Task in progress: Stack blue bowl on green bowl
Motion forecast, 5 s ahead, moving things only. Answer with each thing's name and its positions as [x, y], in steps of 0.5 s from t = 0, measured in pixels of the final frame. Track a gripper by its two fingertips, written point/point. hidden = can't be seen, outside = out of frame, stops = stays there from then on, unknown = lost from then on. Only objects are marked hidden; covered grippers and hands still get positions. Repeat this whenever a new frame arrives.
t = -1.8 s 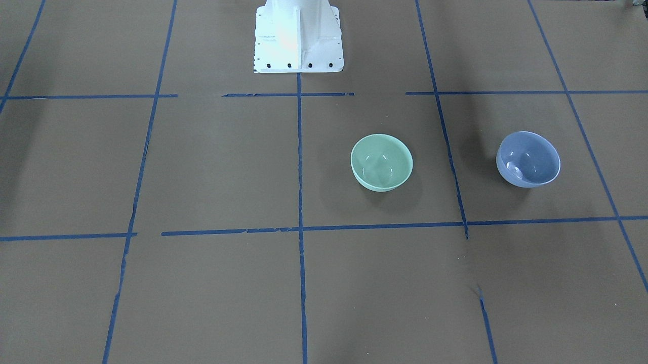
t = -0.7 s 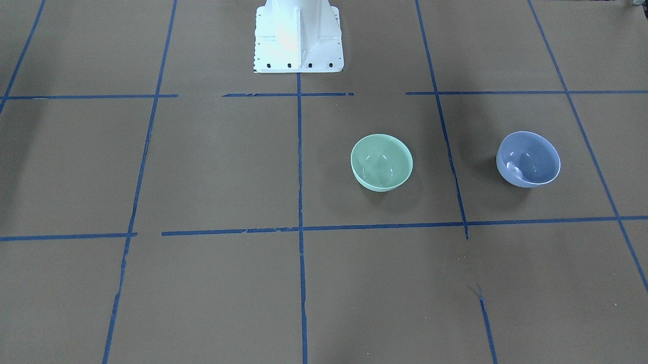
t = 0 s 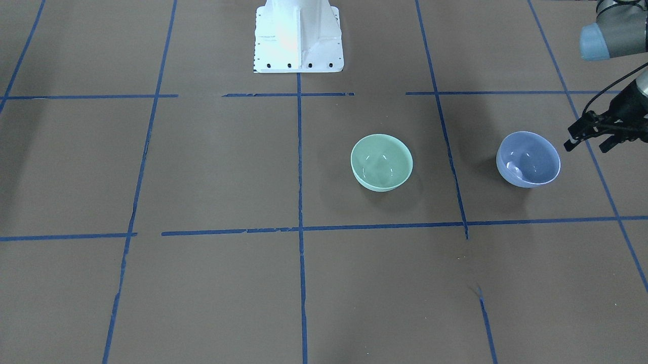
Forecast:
blue bowl: [528, 160] [528, 160] [527, 151] [527, 135] [527, 120] [532, 105] [542, 90] [493, 102] [426, 122] [391, 136] [385, 144]
robot's left gripper: [599, 151]/[565, 149] [559, 161]/[529, 160] [559, 161]/[531, 160] [548, 158]/[542, 157] [543, 131]/[541, 131] [559, 103]/[558, 103] [574, 89]/[572, 89] [504, 95]/[502, 95] [432, 120]/[431, 120] [412, 134]/[410, 134] [409, 143]/[407, 143]

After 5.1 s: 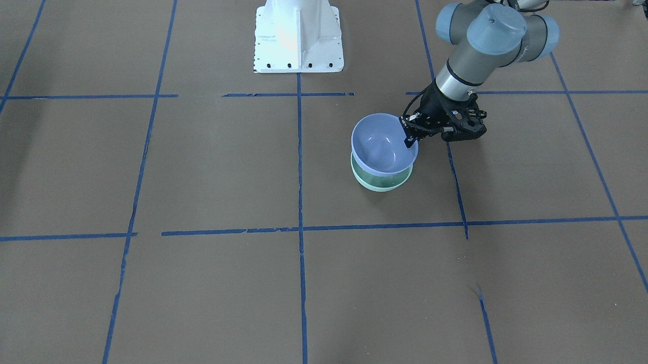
blue bowl: [384, 146] [383, 153] [383, 159] stops
robot's left gripper: [409, 144]/[407, 144] [412, 144]/[406, 145] [426, 139]/[396, 140] [459, 144]/[423, 139] [562, 154]/[517, 144] outside/[641, 144] outside outside outside outside outside

